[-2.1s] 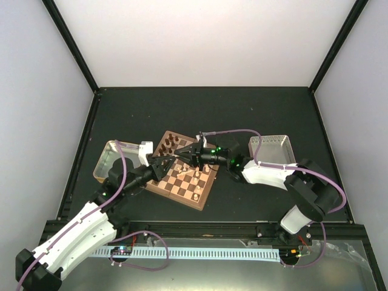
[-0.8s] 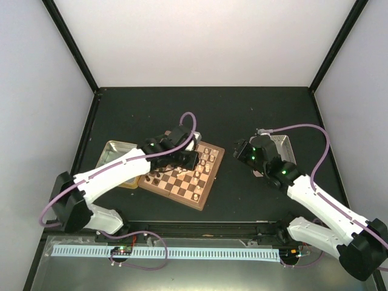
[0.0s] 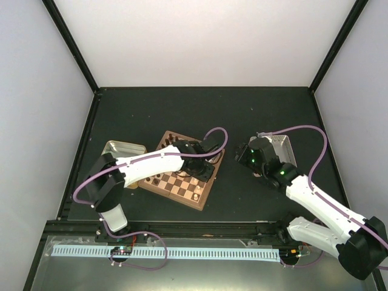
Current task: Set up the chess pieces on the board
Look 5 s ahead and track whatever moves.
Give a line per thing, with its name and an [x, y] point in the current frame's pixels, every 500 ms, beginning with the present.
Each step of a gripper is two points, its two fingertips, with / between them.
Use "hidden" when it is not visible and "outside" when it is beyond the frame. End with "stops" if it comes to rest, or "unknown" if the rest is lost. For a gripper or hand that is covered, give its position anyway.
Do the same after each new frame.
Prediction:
robot's left gripper: [202, 174]/[206, 176] [204, 176]/[207, 177] [200, 174]/[208, 178] [189, 161]/[198, 164] [179, 172]/[185, 174] [180, 171]/[184, 173] [181, 172]/[183, 173] [175, 174]/[178, 174] [167, 170]/[173, 170] [167, 176]/[170, 176] [170, 176]/[172, 175]
robot's right gripper: [236, 148]/[247, 153] [236, 149]/[247, 154] [235, 150]/[246, 156] [235, 150]/[246, 155] [231, 152]/[242, 157] [228, 152]/[238, 156] [210, 152]/[219, 154] [193, 152]/[200, 153] [183, 161]/[190, 160] [178, 168]/[185, 166] [176, 164]/[182, 163]

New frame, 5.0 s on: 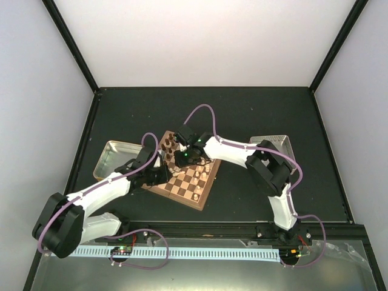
robot's left gripper: [170, 176]/[171, 175] [169, 178]/[170, 178] [170, 178]/[171, 177] [170, 177]/[175, 175] [174, 177]/[178, 175] [173, 178]/[176, 177] [172, 176]/[176, 174] [173, 173]/[178, 170] stops
robot's right gripper: [176, 164]/[182, 163] [180, 166]/[182, 165] [180, 164]/[186, 162] [184, 169]/[189, 166] [185, 174]/[191, 172] [186, 172]/[191, 170] [186, 167]/[190, 165] [184, 168]/[188, 166] [185, 167]/[188, 166] [190, 165]/[193, 164] [190, 161]/[195, 159]

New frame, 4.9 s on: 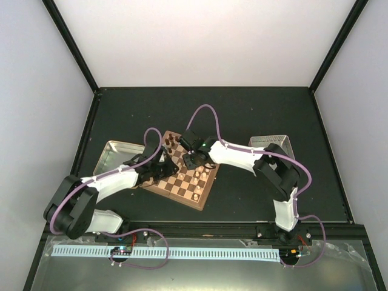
light wooden chess piece: [180, 165] [179, 166] [178, 166] [178, 166] [177, 164] [177, 156] [180, 160] [179, 162] [187, 168] [198, 178] hidden
robot's left gripper: [174, 171]/[178, 169] [172, 169]/[177, 167] [166, 166]/[172, 164] [163, 168]/[169, 165] [162, 165]/[169, 162] [165, 157]/[173, 155] [176, 160]/[179, 159] [179, 159]/[180, 159] [180, 163]/[182, 163] [203, 174]/[205, 175] [201, 178]/[203, 179]
robot's right gripper: [190, 162]/[195, 160] [188, 161]/[195, 158] [187, 165]/[193, 162] [187, 165]/[193, 163] [189, 165]/[191, 164] [179, 161]/[180, 159] [179, 162]/[180, 160] [179, 164]/[180, 161] [196, 159]/[206, 152] [227, 147]/[239, 149] [228, 148]/[240, 149]

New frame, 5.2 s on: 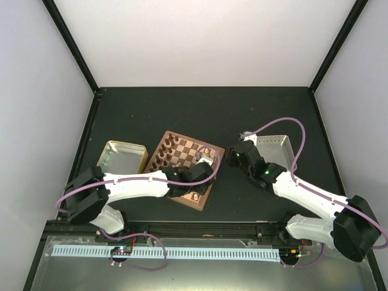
robot's left gripper: [201, 177]/[204, 179] [202, 177]/[205, 178] [201, 179]/[203, 180] [200, 180]/[204, 182] [197, 175]/[203, 178] [166, 159]/[176, 158] [153, 168]/[161, 165] [152, 169]/[161, 165] [158, 170]/[167, 165] [170, 168]/[177, 163] [174, 167]/[177, 165]
robot's right gripper: [227, 148]/[240, 150] [227, 150]/[240, 151] [227, 150]/[239, 152] [226, 151]/[239, 152] [224, 150]/[237, 151] [195, 143]/[208, 141] [180, 178]/[189, 172] [177, 178]/[183, 173] [182, 176]/[184, 175] [179, 175]/[180, 174] [178, 176]/[179, 174]

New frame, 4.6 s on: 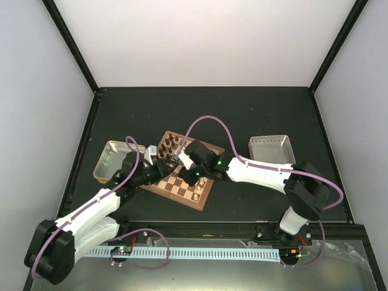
light wooden chess piece: [178, 170] [179, 170] [184, 170] [186, 167] [187, 166] [187, 166] [188, 163] [186, 156] [195, 144] [216, 144] [220, 163]
robot's left gripper: [171, 168]/[178, 163] [175, 166]/[177, 165] [175, 168]/[177, 167] [176, 176]/[184, 174] [171, 165]/[179, 163] [182, 168]/[186, 167] [184, 164]/[186, 163] [180, 151]/[181, 150] [179, 149]/[180, 147] [167, 157]/[175, 154] [165, 162]/[175, 160]
robot's right gripper: [179, 175]/[180, 174] [178, 176]/[180, 175] [184, 177]/[186, 175] [190, 168]/[191, 167] [188, 172]/[189, 170] [185, 174]/[186, 172] [186, 169]/[193, 162] [183, 155]/[186, 156] [186, 152]/[187, 152] [219, 141]/[221, 141] [223, 165]/[225, 164]

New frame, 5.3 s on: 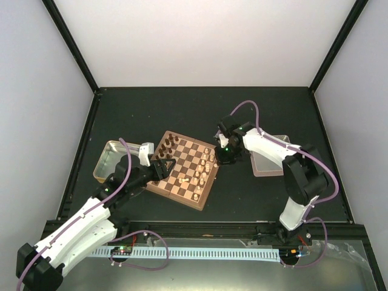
robot's left gripper: [165, 162]/[175, 161] [165, 162]/[175, 161] [166, 162]/[176, 161] [166, 162]/[176, 161] [163, 163]/[173, 161] [158, 171]/[166, 168] [174, 176]/[183, 175] [179, 178]/[184, 177] [180, 178]/[182, 177] [178, 170]/[180, 170] [181, 173]/[183, 174]
robot's right gripper: [218, 164]/[220, 164] [214, 163]/[216, 163] [211, 162]/[215, 162] [211, 159]/[216, 159] [201, 154]/[209, 153] [188, 176]/[192, 173] [192, 164]/[197, 162] [193, 161]/[198, 159] [191, 162]/[196, 160] [182, 168]/[192, 167] [187, 161]/[196, 161]

